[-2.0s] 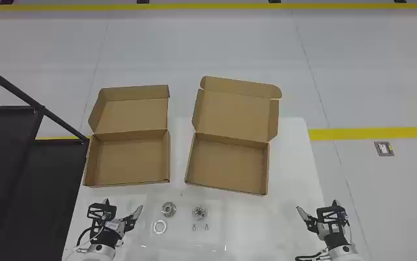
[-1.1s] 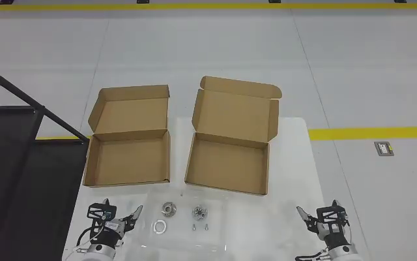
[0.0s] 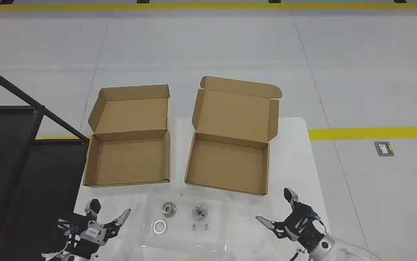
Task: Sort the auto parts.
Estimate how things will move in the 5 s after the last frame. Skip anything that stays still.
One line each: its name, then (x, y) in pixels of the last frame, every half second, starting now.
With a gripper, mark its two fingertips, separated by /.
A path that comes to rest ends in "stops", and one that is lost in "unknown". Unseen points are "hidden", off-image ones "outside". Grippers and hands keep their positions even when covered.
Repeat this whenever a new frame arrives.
round metal hub with holes: (200, 213) (200, 213) (200, 213) (200, 213) (200, 213) (200, 213) (199, 212) (192, 204) (189, 195) (205, 161) (210, 150)
robot's right gripper: (255, 219)/(287, 188) (254, 220)/(284, 188) (215, 248)/(228, 198) (198, 249)/(204, 200) (195, 249)/(192, 204) (197, 241)/(192, 199) (197, 225)/(197, 200) (185, 217)/(186, 200) (185, 211)/(189, 193) (192, 165)/(201, 152) (204, 152)/(213, 143)

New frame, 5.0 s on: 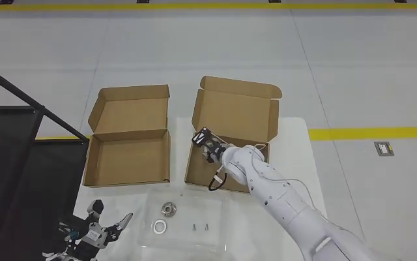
robot's right gripper: (204, 152)/(213, 143) (205, 154)/(217, 144) (194, 158)/(217, 135) (181, 169)/(202, 138) (182, 212)/(191, 169) (180, 231)/(182, 186) (188, 238)/(190, 195) (190, 240)/(187, 204) (192, 237)/(189, 216) (192, 235)/(190, 219) (192, 228)/(191, 225)

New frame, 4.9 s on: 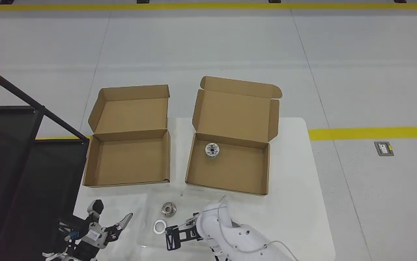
small metal bolt: hidden (180, 218) (184, 213) hidden hidden hidden hidden hidden hidden (229, 160) (229, 160)
robot's right gripper: (193, 232)/(192, 223) (182, 221)/(182, 218) (186, 213)/(186, 210) (213, 168)/(215, 166) (227, 158)/(228, 156) (229, 159)/(232, 155) (218, 167)/(239, 140) (203, 236)/(204, 190) (202, 241)/(200, 196) (203, 239)/(199, 212) (203, 239)/(200, 214)

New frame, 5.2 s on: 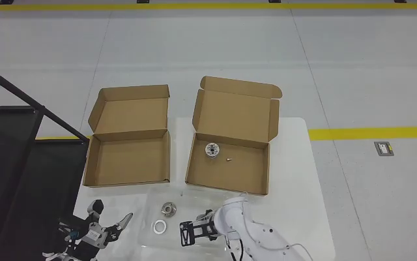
robot's left gripper: (96, 200)/(133, 216) (96, 200)/(133, 216) (96, 200)/(133, 216) (96, 200)/(133, 216) (96, 200)/(133, 216) (96, 200)/(133, 216) (99, 197)/(138, 219) (138, 193)/(167, 230) (140, 195)/(166, 232) (160, 194)/(179, 231) (159, 196)/(180, 230)
robot's right gripper: (204, 237)/(201, 217) (205, 238)/(203, 219) (200, 227)/(200, 225) (201, 198)/(201, 196) (239, 168)/(240, 167) (238, 175)/(246, 165) (223, 193)/(247, 162) (223, 229)/(248, 194) (221, 230)/(247, 194) (230, 240)/(258, 200) (230, 240)/(258, 200)

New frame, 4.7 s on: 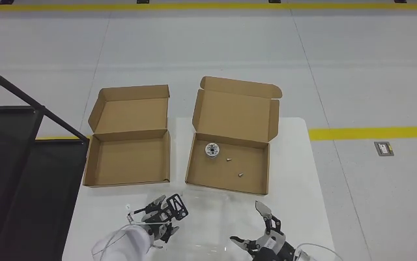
metal flange with collar: (169, 209) (169, 209) (169, 209) (169, 209) (169, 209) (171, 210) (167, 210) (151, 195) (134, 175) (125, 159) (129, 158)
robot's left gripper: (159, 194)/(179, 231) (160, 196)/(182, 228) (166, 198)/(182, 217) (166, 200)/(179, 213) (166, 202)/(176, 210) (171, 205)/(176, 210) (166, 205)/(171, 210) (144, 196)/(151, 200) (133, 170)/(140, 172) (119, 153)/(125, 153) (126, 154)/(132, 154)

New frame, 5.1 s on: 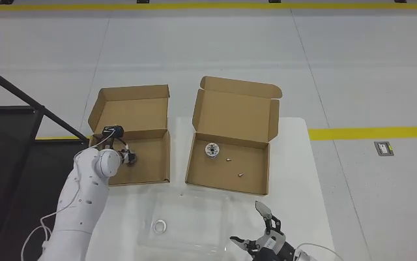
robot's left gripper: (126, 154)/(133, 154) (113, 143)/(147, 146) (147, 168)/(170, 207) (156, 178)/(172, 222) (167, 183)/(171, 230) (171, 193)/(164, 235) (172, 197)/(164, 234) (169, 206)/(163, 229) (168, 208)/(161, 230) (167, 209)/(160, 227) (167, 217)/(166, 217)

